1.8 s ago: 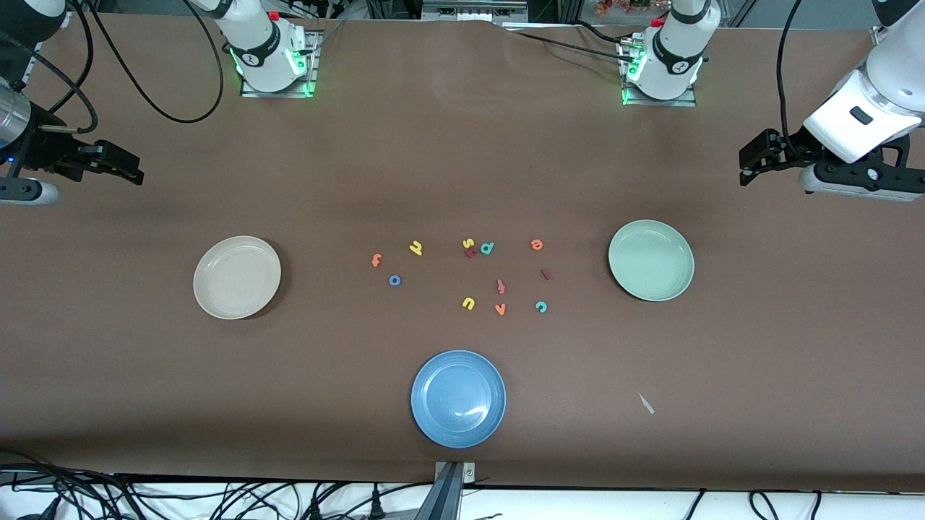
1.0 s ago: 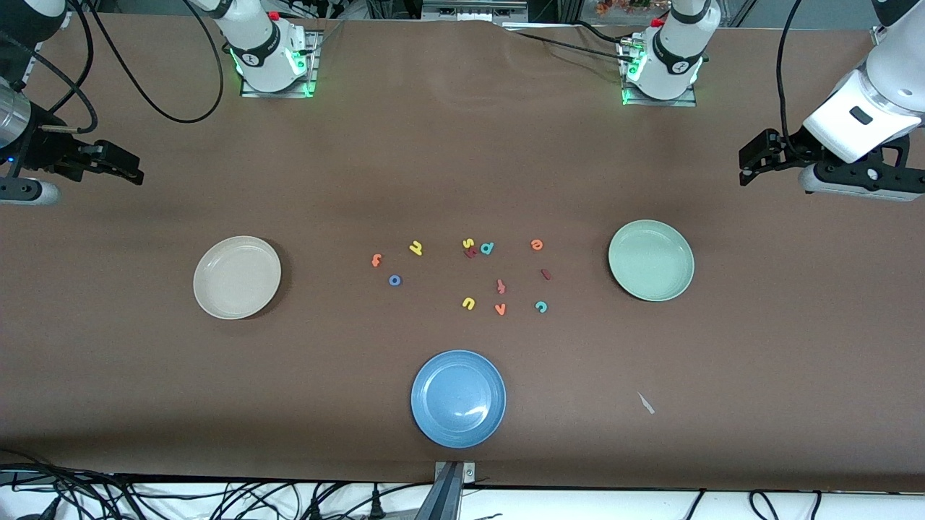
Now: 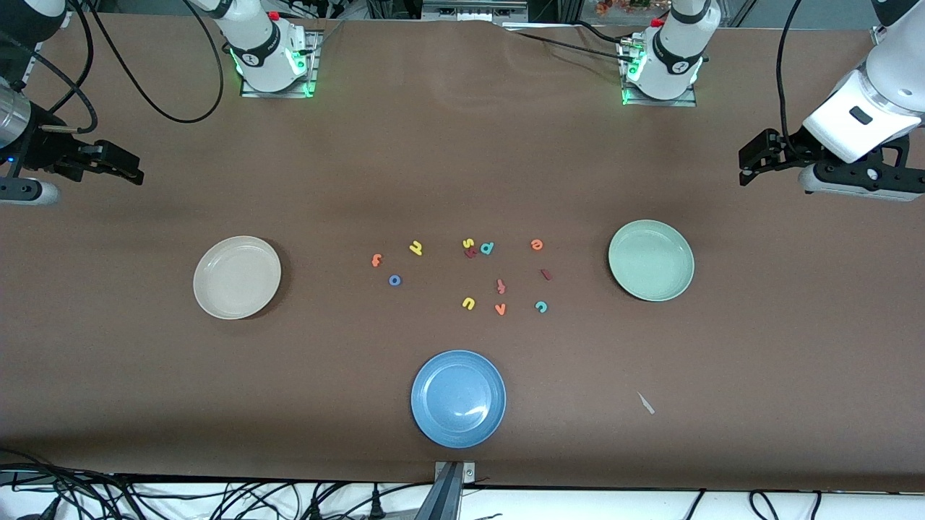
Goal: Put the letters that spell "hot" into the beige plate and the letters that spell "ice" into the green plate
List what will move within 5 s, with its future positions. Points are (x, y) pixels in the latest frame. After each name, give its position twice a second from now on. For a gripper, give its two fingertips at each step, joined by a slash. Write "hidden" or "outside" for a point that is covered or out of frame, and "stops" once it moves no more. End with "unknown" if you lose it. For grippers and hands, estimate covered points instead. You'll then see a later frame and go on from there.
robot's left gripper: (743, 180)/(802, 188) (743, 180)/(803, 188) (743, 181)/(803, 188) (744, 181)/(803, 188) (742, 181)/(802, 189) (678, 207)/(731, 219) (606, 229)/(652, 245) (564, 261)/(607, 264) (547, 270)/(575, 266) (543, 276)/(563, 271) (537, 278)/(554, 273)
robot's right gripper: (84, 177)/(139, 180) (84, 177)/(139, 180) (84, 177)/(139, 180) (84, 177)/(139, 180) (93, 183)/(147, 186) (131, 209)/(183, 210) (215, 236)/(261, 240) (290, 248)/(330, 259) (335, 250)/(369, 265) (349, 254)/(382, 268) (357, 251)/(388, 263)

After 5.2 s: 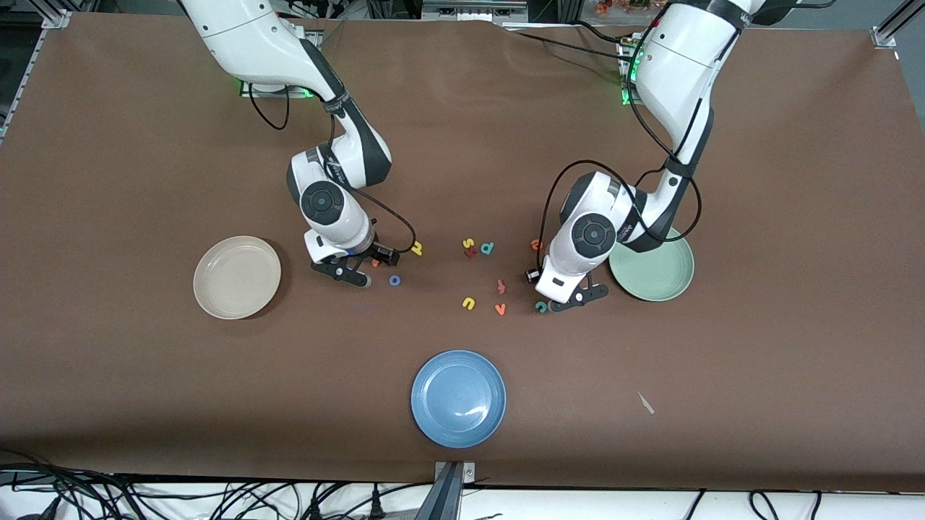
orange letter t: (376, 260) (376, 260) (376, 260) (376, 260) (365, 261) (306, 264) (233, 264) (239, 274) (240, 274) hidden (240, 274)
robot's left gripper: (539, 277)/(552, 273) (545, 278)/(548, 277) (597, 275)/(600, 274) (643, 267)/(646, 267) (625, 264)/(653, 265) (560, 239)/(598, 246) (524, 232)/(562, 240) (520, 235)/(555, 241) (519, 233)/(543, 237) (523, 240)/(546, 246) (530, 243)/(540, 246)
robot's right gripper: (359, 252)/(388, 262) (361, 253)/(386, 261) (367, 255)/(382, 260) (373, 256)/(379, 258) (369, 256)/(376, 258) (286, 258)/(294, 259) (222, 259)/(230, 258) (229, 264)/(243, 263) (230, 265)/(269, 265) (307, 265)/(345, 273) (356, 275)/(393, 282)

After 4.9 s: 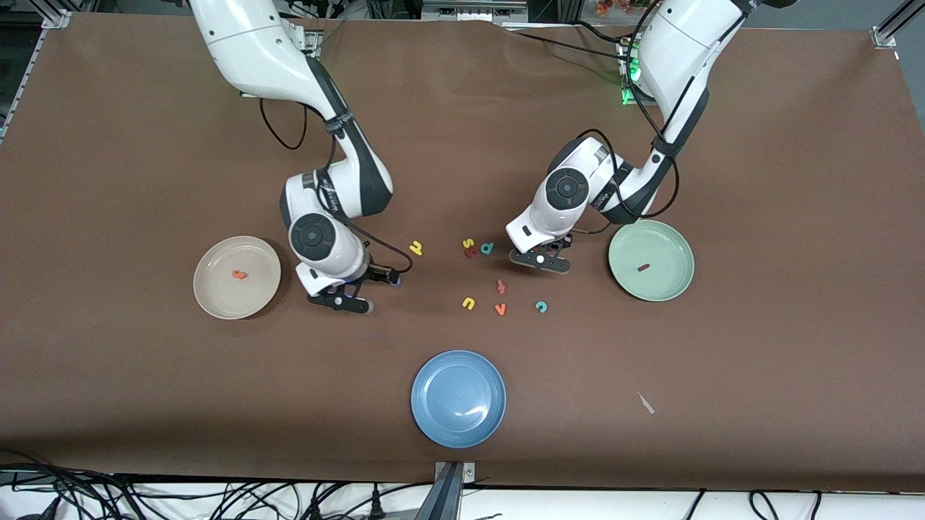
blue letter o: (395, 280) hidden hidden hidden hidden hidden hidden hidden hidden hidden (231, 256)
robot's left gripper: (529, 243)/(540, 246) (555, 248)/(566, 250) (627, 261)/(638, 263) (615, 254)/(645, 261) (563, 251)/(598, 271) (535, 266)/(565, 291) (525, 280)/(554, 307) (541, 298)/(570, 323) (536, 295)/(562, 320) (535, 302)/(548, 315) (546, 316)/(553, 322)
robot's right gripper: (351, 272)/(387, 280) (371, 280)/(407, 287) (379, 282)/(405, 287) (383, 282)/(403, 286) (387, 281)/(404, 284) (389, 281)/(402, 283) (388, 278)/(399, 280) (329, 276)/(341, 277) (241, 261)/(253, 260) (218, 259)/(240, 256) (279, 253)/(318, 249)

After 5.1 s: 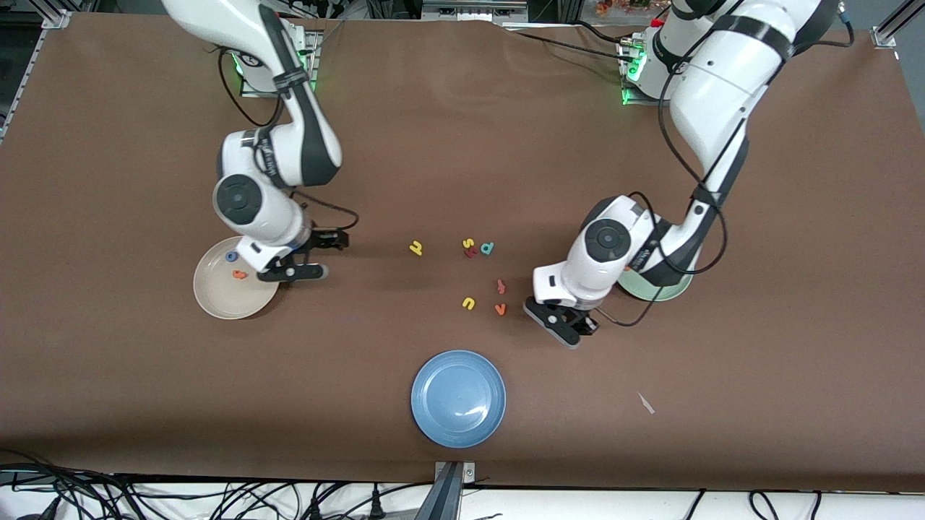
yellow letter h: (416, 247) (416, 247) (416, 247) hidden hidden hidden (390, 253) (304, 258) (229, 258) stops
robot's left gripper: (555, 321)/(563, 328) (625, 303)/(634, 309) (644, 270)/(654, 275) (647, 263)/(662, 271) (646, 261)/(685, 281) (673, 261)/(722, 280) (702, 259)/(758, 277) (730, 220)/(790, 228) (752, 189)/(812, 190) stops
robot's right gripper: (298, 249)/(338, 247) (359, 240)/(396, 233) (384, 245)/(418, 230) (398, 254)/(429, 237) (407, 252)/(424, 242) (416, 246)/(426, 241) (400, 250)/(409, 245) (293, 257)/(304, 252) (218, 256)/(228, 252) (216, 262)/(247, 251) (225, 262)/(265, 255)

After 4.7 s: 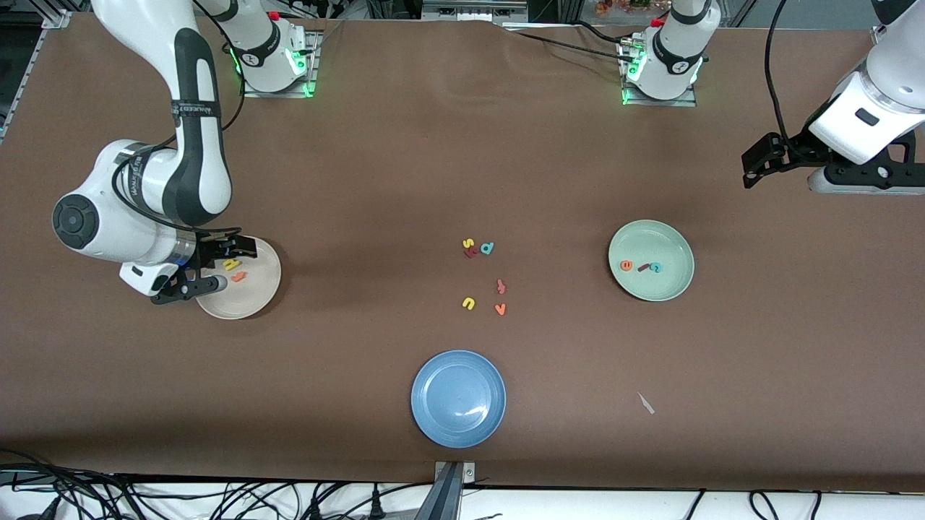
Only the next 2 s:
robot's right gripper: (214, 263)/(253, 254) (223, 258)/(265, 253) (167, 234)/(216, 230) (107, 189)/(161, 185) (97, 183)/(152, 179)

